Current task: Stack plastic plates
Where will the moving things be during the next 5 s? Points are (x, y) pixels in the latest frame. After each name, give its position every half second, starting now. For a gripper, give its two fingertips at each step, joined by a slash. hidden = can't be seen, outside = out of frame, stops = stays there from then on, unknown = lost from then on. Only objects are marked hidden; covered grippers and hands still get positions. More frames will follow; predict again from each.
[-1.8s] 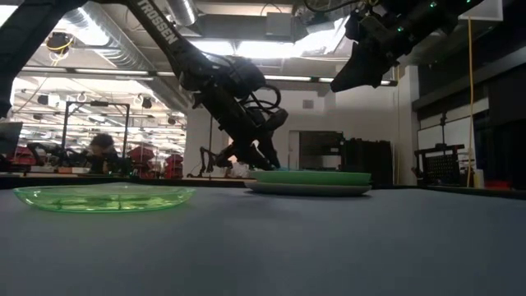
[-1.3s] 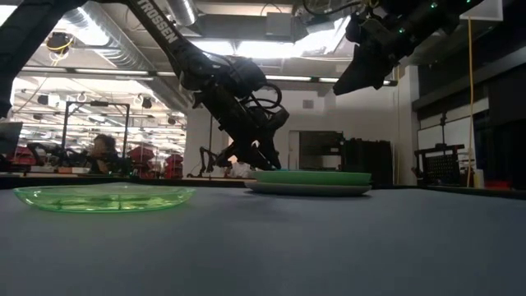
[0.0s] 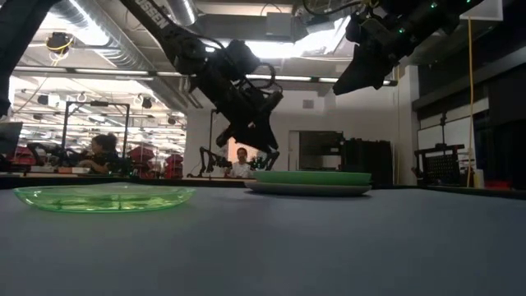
translucent green plastic plate: (104, 198) (104, 198) (104, 198) (104, 198) (104, 198) (104, 198) (104, 198) (104, 198) (104, 196) (104, 187) (116, 178)
robot's left gripper: (271, 151)/(277, 148) (263, 127)/(267, 124) (246, 96)/(248, 92) (183, 105)/(183, 101) (181, 105)/(179, 101) (185, 136)/(183, 133) (178, 164)/(173, 162) (177, 182)/(172, 181) (179, 191)/(174, 191) (178, 200)/(172, 199) (176, 200)/(170, 199)

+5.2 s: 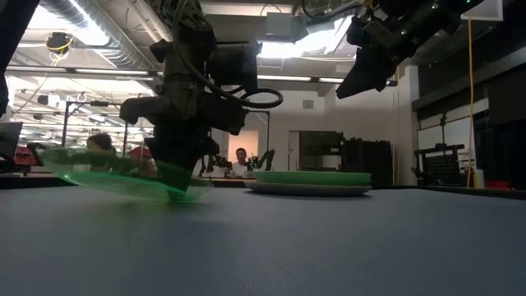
translucent green plastic plate: (123, 175) (131, 171) (127, 186) (189, 197) (246, 191) (269, 180) (285, 172) (297, 144) (305, 126) (302, 144) (308, 161)
robot's left gripper: (175, 200)/(171, 199) (172, 199)/(172, 199) (173, 197)/(173, 197) (205, 190)/(205, 190) (235, 180)/(235, 180) (250, 172)/(250, 172) (259, 165)/(259, 165) (285, 124)/(285, 124) (275, 124)/(275, 124) (276, 137)/(276, 137) (278, 153)/(278, 153)

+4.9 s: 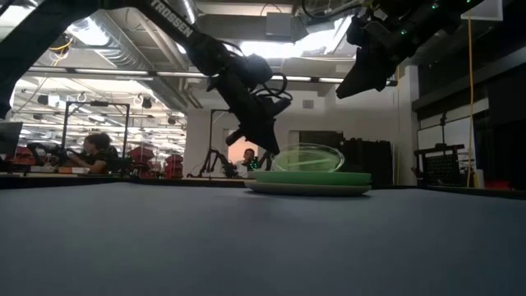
robot's left gripper: (278, 152)/(278, 152) (281, 153)/(281, 153) (280, 153)/(280, 153) (280, 153)/(280, 153) (277, 153)/(283, 152) (285, 153)/(288, 151) (296, 114)/(296, 114) (257, 29)/(257, 29) outside outside (107, 1)/(107, 1)
robot's right gripper: (338, 92)/(339, 95) (339, 92)/(339, 95) (339, 92)/(339, 95) (339, 92)/(339, 95) (339, 92)/(339, 95) (339, 92)/(339, 95) (339, 92)/(340, 96) (337, 50)/(337, 55) outside outside (428, 5)/(423, 12)

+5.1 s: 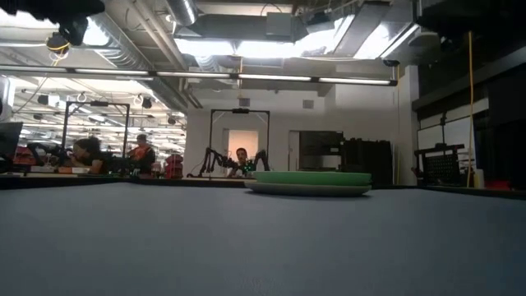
robot's left gripper: (106, 7)/(106, 7) (115, 30)/(115, 30) (125, 44)/(125, 44) (130, 64)/(130, 64) stops
robot's right gripper: (426, 12)/(421, 19) (412, 36)/(407, 42) (411, 49)/(406, 54) (411, 50)/(406, 56) (409, 63)/(404, 68) (401, 90)/(398, 95) (398, 107)/(397, 111) (402, 107)/(400, 111) (408, 87)/(405, 91) (417, 78)/(413, 83) (420, 78)/(416, 83)

